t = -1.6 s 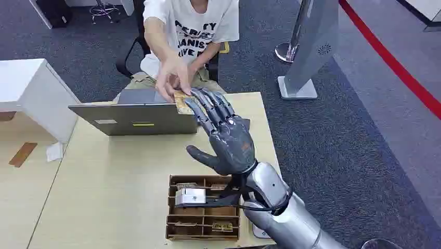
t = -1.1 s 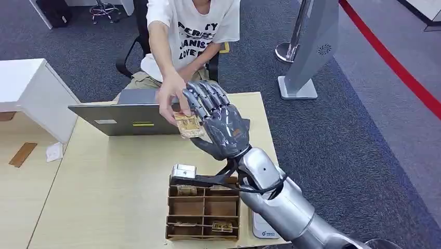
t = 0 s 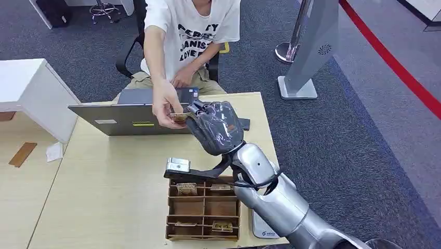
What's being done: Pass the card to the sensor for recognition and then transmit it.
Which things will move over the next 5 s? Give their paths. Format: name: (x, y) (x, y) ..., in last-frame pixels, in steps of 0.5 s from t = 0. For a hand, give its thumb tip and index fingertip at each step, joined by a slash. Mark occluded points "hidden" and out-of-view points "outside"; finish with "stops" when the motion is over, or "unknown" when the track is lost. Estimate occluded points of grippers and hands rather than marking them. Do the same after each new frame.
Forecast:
yellow printed card: (184, 117) (195, 117) (206, 116) (228, 120) (253, 144) (263, 157) (267, 164) (269, 170) (282, 193) (291, 202) (285, 207)
robot hand: (189, 120)/(189, 109) (202, 119)/(204, 108) (215, 119)/(219, 107) (239, 122)/(243, 111) (263, 146)/(267, 136) (271, 158)/(275, 147) (276, 165)/(279, 154) (279, 171)/(280, 161) (291, 193)/(290, 181) (300, 202)/(299, 189) (293, 206)/(291, 192)
human hand on the left: (181, 113)/(179, 126) (171, 96)/(168, 104) (161, 78)/(157, 83) (161, 76)/(156, 78) (160, 67)/(157, 70) (161, 70)/(158, 74) stops
human hand on the right: (174, 80)/(176, 87) (170, 78)/(172, 85) (167, 76)/(169, 84) (165, 78)/(169, 86) (170, 67)/(172, 75) (168, 72)/(170, 80) stops

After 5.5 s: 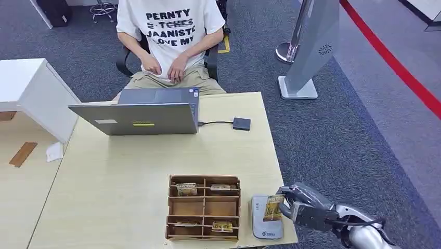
yellow printed card: (274, 208) (268, 204) stops
robot hand: (282, 206)/(278, 192) (275, 202)/(271, 188) stops
human hand on the left: (161, 70)/(158, 74) (160, 70)/(158, 74) (158, 63)/(157, 67) (155, 51)/(155, 55) (152, 39)/(153, 43) outside outside outside (153, 61)/(154, 69) (161, 78)/(158, 84) (166, 81)/(163, 87)
human hand on the right: (167, 73)/(170, 81) (167, 73)/(170, 81) (165, 65)/(166, 72) (161, 51)/(159, 57) (157, 38)/(153, 41) outside outside outside (180, 64)/(181, 72) (179, 80)/(182, 87) (155, 54)/(153, 55)

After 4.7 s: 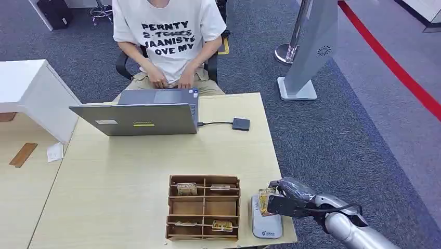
yellow printed card: (267, 202) (267, 202) (267, 202) (268, 202) (268, 202) (268, 202) (268, 202) (265, 198) (261, 192) (261, 182) (283, 157)
robot hand: (274, 199)/(269, 186) (274, 199)/(269, 186) (274, 199)/(269, 186) (275, 199)/(270, 186) (275, 199)/(270, 186) (275, 199)/(270, 186) (275, 199)/(270, 186) (273, 196)/(269, 183) (270, 191)/(267, 179) (271, 182)/(271, 171) (292, 161)/(297, 152)
human hand on the right: (179, 83)/(181, 89) (139, 34)/(134, 33) (102, 6)/(90, 1) (117, 15)/(109, 11) (159, 53)/(158, 55) (196, 88)/(199, 95) (198, 90)/(201, 96) (197, 89)/(200, 95) (197, 89)/(200, 95) (196, 85)/(199, 92) (189, 69)/(193, 77)

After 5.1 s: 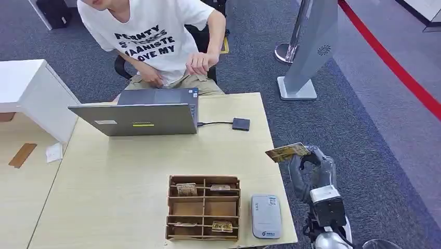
yellow printed card: (287, 152) (278, 141) (269, 131) (259, 121) (253, 118) (239, 120) (230, 119) (226, 117) (218, 120) (211, 105) (205, 78)
robot hand: (296, 157)/(302, 148) (286, 146)/(292, 137) (276, 136)/(281, 126) (266, 126)/(270, 116) (261, 122)/(265, 112) (248, 123)/(249, 113) (238, 122)/(237, 113) (232, 121)/(231, 112) (224, 124)/(222, 116) (217, 132)/(217, 111) (211, 142)/(214, 101)
human hand on the right: (187, 66)/(192, 74) (195, 82)/(203, 88) (202, 98)/(215, 102) (206, 111)/(223, 113) (204, 113)/(223, 116) (204, 114)/(222, 117) (215, 114)/(218, 122) (219, 114)/(215, 125) (214, 116)/(212, 126) (208, 100)/(209, 107) (202, 70)/(205, 76)

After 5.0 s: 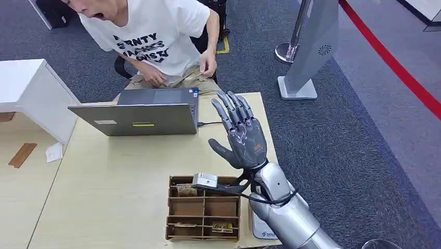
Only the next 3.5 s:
yellow printed card: (205, 78) (161, 82) (157, 78) (160, 73) hidden hidden hidden hidden
robot hand: (211, 142)/(214, 101) (203, 149)/(223, 98) (236, 151)/(225, 107) (230, 149)/(205, 138) (229, 157)/(203, 147) (229, 161)/(202, 152) (232, 169)/(203, 160) (236, 180)/(204, 171)
human hand on the left: (167, 80)/(164, 86) (157, 79)/(154, 87) (158, 75)/(158, 85) (160, 72)/(162, 82) (164, 59)/(163, 68) (166, 55)/(164, 63) (165, 62)/(164, 70) (166, 65)/(165, 72)
human hand on the right: (202, 70)/(205, 76) (157, 76)/(158, 83) (152, 72)/(158, 83) (156, 69)/(160, 83) (162, 55)/(163, 68) (165, 50)/(165, 61) (166, 56)/(166, 65) (166, 58)/(166, 67)

